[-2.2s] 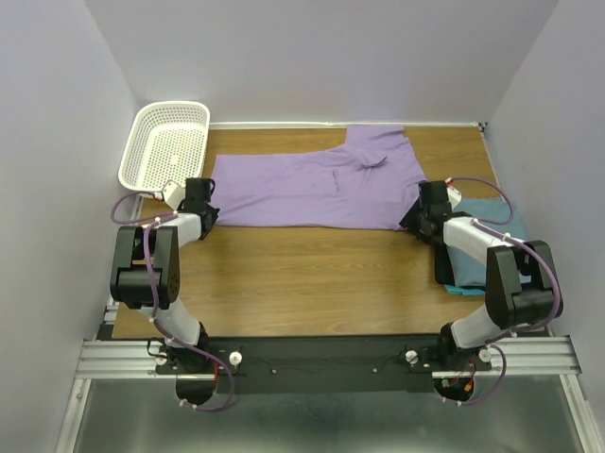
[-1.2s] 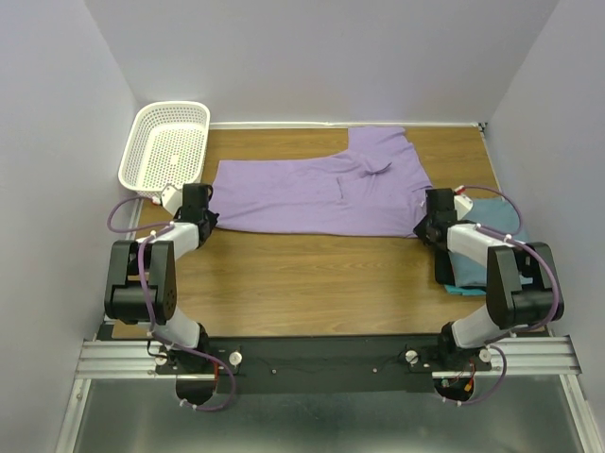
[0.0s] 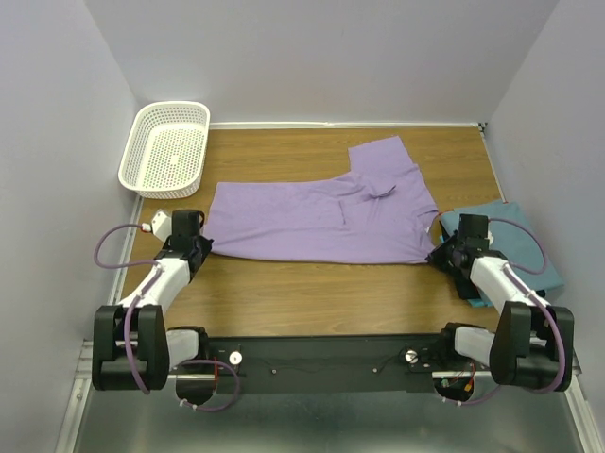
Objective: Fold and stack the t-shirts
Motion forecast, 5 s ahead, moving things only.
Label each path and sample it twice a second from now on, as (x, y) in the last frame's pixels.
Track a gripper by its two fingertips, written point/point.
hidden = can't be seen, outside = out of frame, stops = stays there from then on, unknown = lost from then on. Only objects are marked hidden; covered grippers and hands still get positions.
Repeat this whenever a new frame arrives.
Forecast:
purple t-shirt: (330, 213) (325, 223) (324, 225) stops
robot's left gripper: (204, 246)/(204, 246) (194, 256)/(194, 256) (192, 265)/(198, 253) (183, 203)/(192, 190) (209, 184)/(218, 176) (211, 185)/(221, 180) (213, 192)/(221, 188) (213, 194)/(220, 190) (213, 194)/(220, 191) (217, 193)/(217, 193) (215, 192)/(215, 192)
robot's right gripper: (429, 259)/(429, 259) (426, 265)/(426, 265) (421, 261)/(432, 277) (409, 204)/(423, 217) (368, 164)/(384, 170) (342, 174)/(357, 175) (334, 178)/(349, 176) (334, 183)/(349, 181) stops

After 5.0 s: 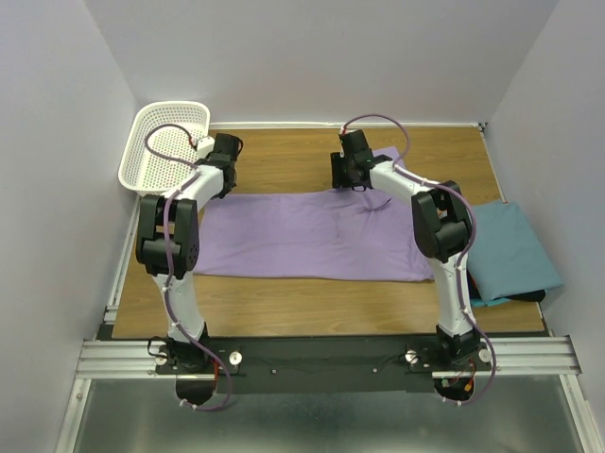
robot's left gripper: (215, 193)/(215, 193) (221, 208)/(221, 208) (223, 232)/(223, 232) (224, 223)/(224, 223) (221, 226)/(221, 226) (220, 240)/(220, 240) (213, 243)/(222, 236) (209, 223)/(218, 215) (204, 228)/(213, 221) (206, 225)/(214, 217) (206, 223)/(214, 215)

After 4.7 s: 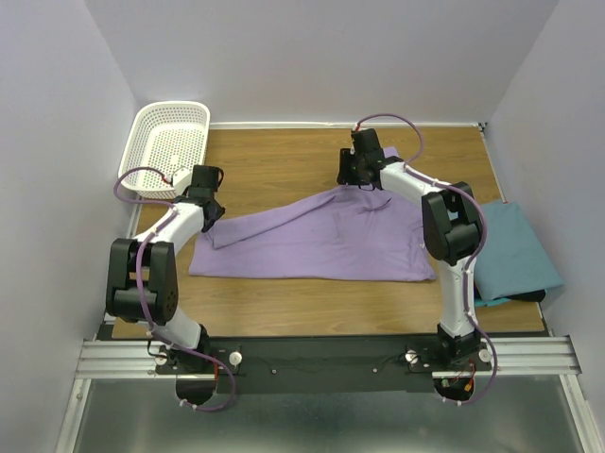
robot's left gripper: (205, 222)/(214, 214) (207, 226)/(215, 219) (211, 226)/(218, 221) (217, 221)/(217, 221) (225, 204)/(225, 204) (237, 233)/(237, 233) (228, 241)/(238, 235) (226, 241)/(234, 235) (227, 246)/(234, 240) (229, 226)/(229, 225) (218, 184)/(218, 184)

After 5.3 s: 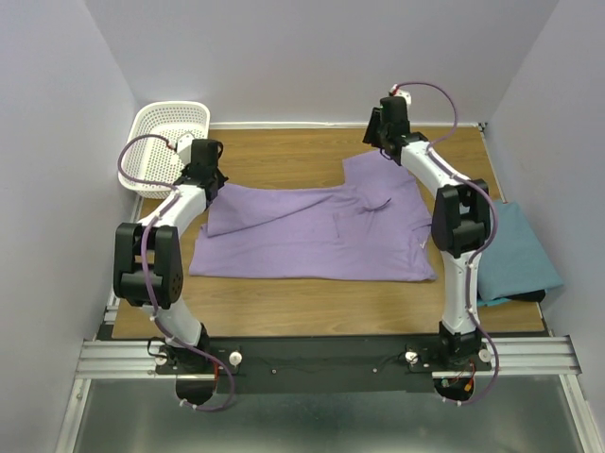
purple t-shirt: (320, 226) (320, 226) (319, 225) (319, 223) (319, 218) (319, 213) (319, 212) (315, 218) (314, 224) (314, 228) (315, 230)
robot's left gripper: (214, 180)/(214, 180) (219, 168)/(219, 168) (221, 163)/(221, 163) (220, 161)/(220, 161) (214, 156)/(214, 156) (214, 162)/(214, 162) (212, 162)/(212, 162) (203, 167)/(203, 167) (202, 175)/(202, 175) (200, 186)/(200, 186) (198, 196)/(198, 196)
robot's right gripper: (366, 135)/(381, 139) (395, 138)/(409, 142) (387, 146)/(398, 149) (390, 149)/(390, 149) (408, 137)/(408, 137) (409, 129)/(409, 129) (418, 143)/(418, 143) (423, 170)/(423, 170) (425, 189)/(425, 189) (425, 202)/(425, 202) (426, 210)/(426, 210)

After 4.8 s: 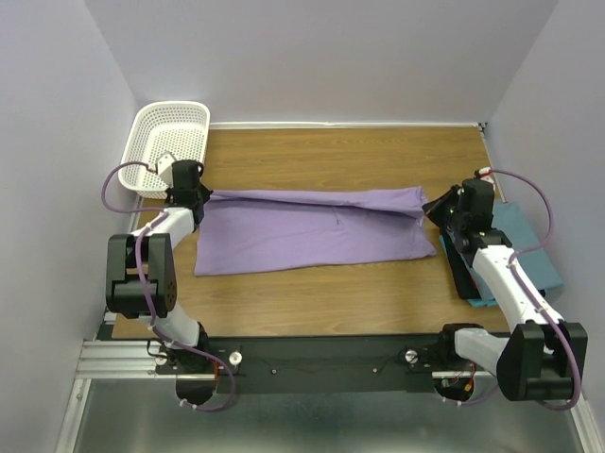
robot's left gripper: (199, 191)/(199, 191) (197, 202)/(197, 202) (192, 214)/(199, 204) (195, 219)/(201, 209) (199, 231)/(204, 221) (202, 230)/(207, 219) (207, 233)/(212, 222) (208, 221)/(208, 221) (200, 201)/(200, 201) (199, 213)/(199, 213) (201, 230)/(202, 228)
robot's right gripper: (426, 206)/(426, 206) (425, 215)/(425, 215) (423, 228)/(423, 228) (423, 228)/(423, 228) (423, 229)/(423, 229) (422, 229)/(422, 229) (422, 229)/(422, 229) (423, 229)/(423, 229) (424, 216)/(424, 216) (429, 199)/(429, 199) (422, 223)/(422, 223)

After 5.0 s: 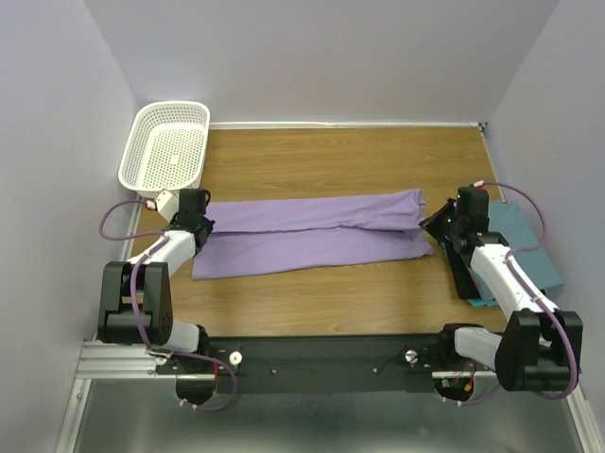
purple t-shirt: (314, 234) (314, 233) (314, 233) (314, 233) (314, 228) (315, 222) (318, 223) (334, 229) (343, 233) stops
robot's left gripper: (201, 230)/(202, 228) (197, 218)/(203, 208) (256, 204)/(263, 199) (270, 215)/(277, 211) (279, 226)/(286, 223) (272, 217)/(279, 215) (263, 242)/(265, 241) (305, 251)/(305, 251) (366, 264)/(366, 264) (369, 228)/(371, 228) (324, 214)/(326, 213)
robot's right gripper: (422, 223)/(422, 223) (414, 221)/(427, 232) (380, 204)/(393, 210) (375, 203)/(387, 208) (373, 188)/(384, 193) (370, 177)/(386, 184) (374, 193)/(388, 199) (378, 172)/(391, 178) (351, 154)/(368, 157) (340, 154)/(365, 155) (355, 147)/(373, 150)

